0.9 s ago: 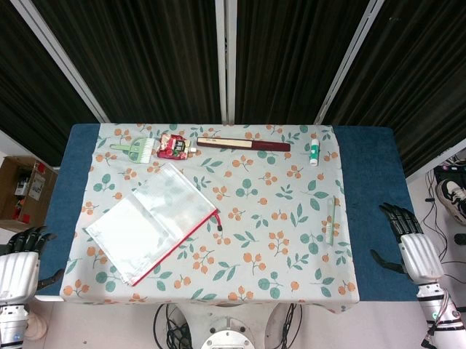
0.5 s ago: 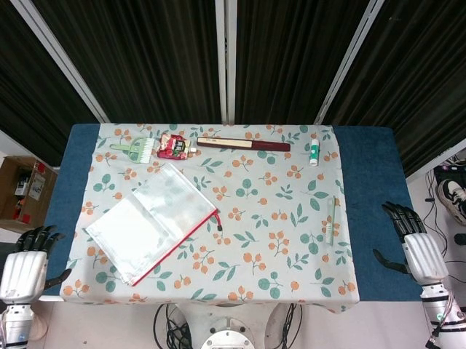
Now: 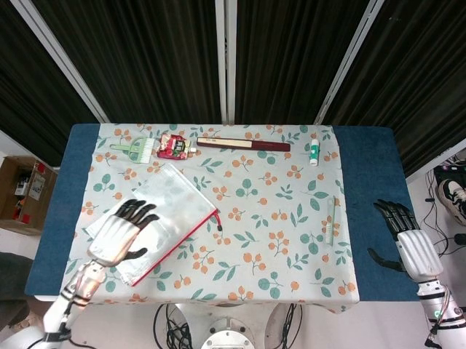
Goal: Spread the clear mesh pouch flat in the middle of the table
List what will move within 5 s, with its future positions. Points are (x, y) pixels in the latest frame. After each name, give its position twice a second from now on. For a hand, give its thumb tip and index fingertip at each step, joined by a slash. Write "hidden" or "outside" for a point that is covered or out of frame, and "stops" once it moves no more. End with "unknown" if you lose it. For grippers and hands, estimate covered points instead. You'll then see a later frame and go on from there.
clear mesh pouch with red zipper: (151, 222) (151, 222) (151, 222) (151, 222) (151, 222) (151, 222) (149, 221) (142, 222) (138, 223) stops
left robot hand: (146, 249)/(159, 217) (202, 230)/(219, 211) (210, 225)/(222, 209) (215, 224)/(224, 209) (217, 222)/(223, 211) (218, 220)/(222, 210) (208, 215)/(209, 210) (186, 222)/(186, 217) (172, 227)/(171, 221) (161, 232)/(160, 226) (159, 234)/(158, 229)
right robot hand: (368, 249)/(374, 203) (371, 247)/(377, 202) (373, 246)/(379, 201) (374, 247)/(382, 202) (376, 246)/(383, 202) (376, 246)/(383, 202) (347, 237)/(344, 191) (285, 231)/(262, 191) (231, 230)/(201, 197) (192, 224)/(168, 204) (174, 226)/(156, 213)

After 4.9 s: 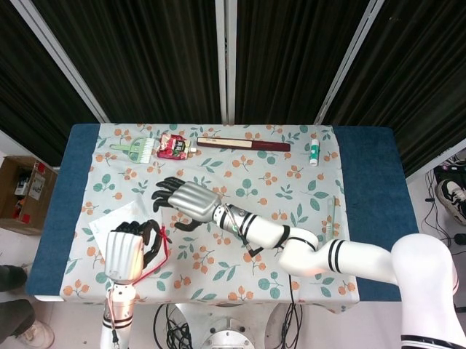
clear mesh pouch with red zipper: (135, 225) (135, 225) (135, 225) (138, 224) (144, 221) (150, 216) (155, 213) (169, 207) (188, 205) (203, 203) (213, 208)
left robot hand: (159, 234)/(158, 229) (157, 234)/(156, 229) (154, 235)/(153, 230) (151, 236)/(149, 230) (151, 236)/(149, 230) (156, 236)/(154, 230) (159, 236)/(157, 231) (158, 239)/(155, 234) (156, 239)/(154, 234) (145, 234)/(143, 229) (142, 236)/(140, 216)
right robot hand: (175, 225)/(155, 211) (173, 230)/(161, 222) (167, 231)/(162, 227) (164, 222)/(160, 217) (164, 214)/(161, 210) (168, 209)/(166, 205) (173, 205)/(171, 201) (190, 204)/(188, 200) (221, 212)/(218, 209) (247, 211)/(244, 207) (259, 218)/(255, 214)

